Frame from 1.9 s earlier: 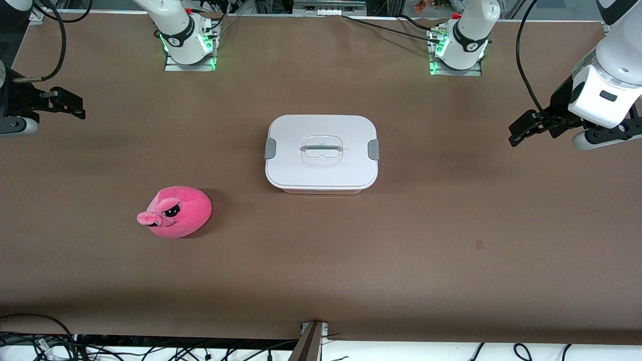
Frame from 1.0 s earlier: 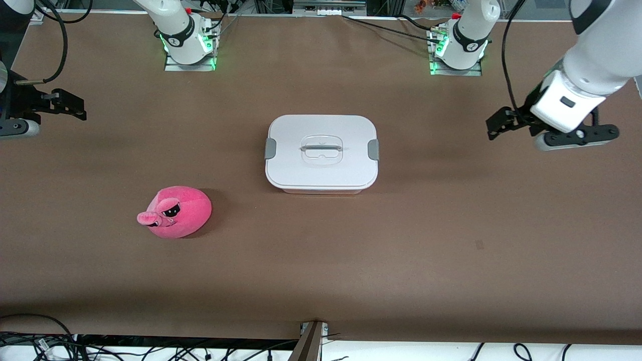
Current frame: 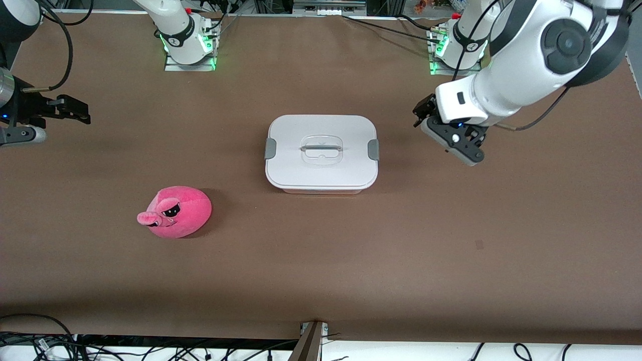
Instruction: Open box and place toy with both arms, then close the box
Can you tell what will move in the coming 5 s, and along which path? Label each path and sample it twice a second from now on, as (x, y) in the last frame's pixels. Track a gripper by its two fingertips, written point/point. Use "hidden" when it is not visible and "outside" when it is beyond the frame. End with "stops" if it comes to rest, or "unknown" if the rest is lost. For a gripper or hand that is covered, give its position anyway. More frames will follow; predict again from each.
white box lid with grey handle: (322, 151) (322, 151) (322, 151) (322, 151) (322, 151) (322, 151) (322, 151) (324, 147) (352, 134) (391, 128) (434, 134)
pink plush toy: (178, 212) (178, 212) (178, 212) (178, 212) (178, 212) (178, 212) (179, 213) (181, 216) (195, 216) (213, 194) (239, 160)
robot's left gripper: (417, 124)/(447, 147) (376, 134)/(393, 163) (335, 141)/(344, 169) (325, 142)/(328, 168) (326, 144)/(326, 170) (324, 147)/(324, 165) (325, 153)/(325, 154) (326, 147)/(326, 149) (347, 127)/(348, 129) (393, 123)/(393, 124) (438, 132)/(439, 134)
robot's right gripper: (46, 124)/(87, 120) (55, 134)/(95, 130) (68, 141)/(105, 137) (92, 166)/(125, 156) (125, 186)/(155, 173) (138, 198)/(166, 183) (146, 211)/(173, 196) (156, 223)/(175, 212) (177, 226)/(180, 224) (204, 198)/(207, 196) (240, 152)/(241, 150)

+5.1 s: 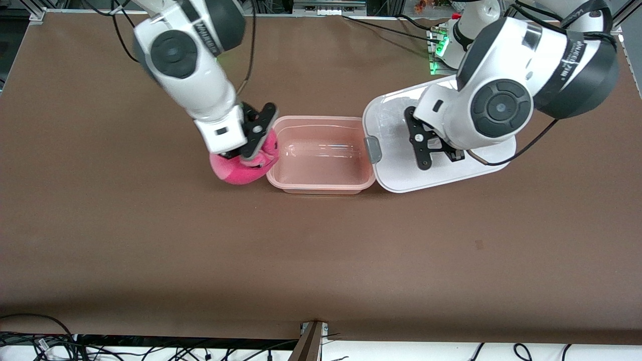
white box lid with grey handle: (439, 134) (462, 140) (462, 140) (461, 139) (440, 135) (385, 138) (343, 149) (333, 152) (324, 154) stops
pink plush toy: (243, 156) (266, 149) (279, 146) (293, 150) (317, 162) (319, 160) hidden hidden hidden hidden hidden
robot's left gripper: (442, 134)/(443, 136) (467, 142)/(467, 144) (466, 143)/(467, 145) (466, 141)/(466, 143) (455, 135)/(455, 138) (380, 137)/(380, 139) (337, 155)/(337, 157) (329, 152)/(329, 153) (328, 153)/(328, 155) (326, 149)/(326, 151) (327, 146)/(327, 150)
robot's right gripper: (247, 150)/(248, 147) (275, 143)/(276, 141) (288, 137)/(289, 135) (295, 146)/(300, 134) (248, 156)/(273, 131) (156, 187)/(191, 168) (92, 186)/(129, 174) (44, 164)/(88, 158) (44, 145)/(86, 140) (35, 141)/(77, 138) (34, 131)/(76, 130)

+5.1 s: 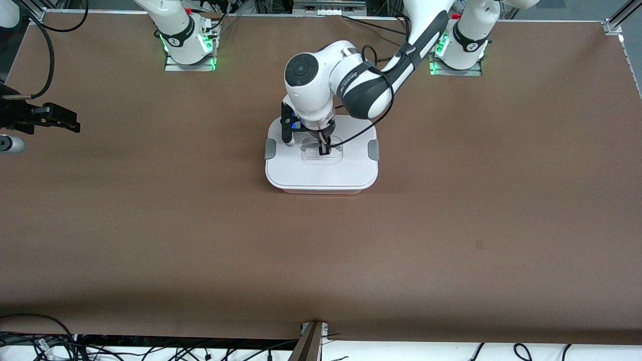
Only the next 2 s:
robot's left gripper: (328, 142)/(328, 149) (344, 116)/(354, 144) (397, 134)/(428, 158) (435, 142)/(477, 149) (468, 133)/(512, 129)

